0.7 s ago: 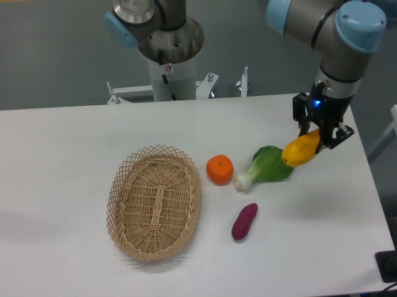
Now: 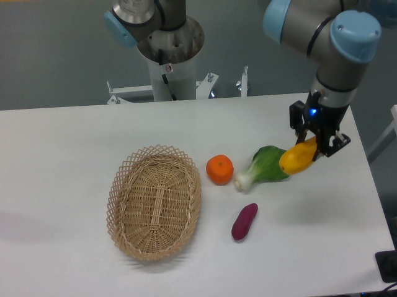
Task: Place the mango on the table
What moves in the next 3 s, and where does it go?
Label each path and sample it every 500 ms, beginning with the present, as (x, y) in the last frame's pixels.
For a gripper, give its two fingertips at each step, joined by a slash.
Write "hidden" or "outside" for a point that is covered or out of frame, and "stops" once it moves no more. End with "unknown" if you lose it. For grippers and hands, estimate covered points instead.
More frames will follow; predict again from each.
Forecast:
yellow mango: (300, 156) (300, 185) (300, 215) (293, 220) (285, 222) stops
robot gripper: (300, 143)/(316, 158) (299, 173)/(316, 188) (299, 203)/(315, 218) (291, 207)/(308, 223) (283, 207)/(300, 225) (285, 198)/(315, 223) (293, 176)/(329, 203)

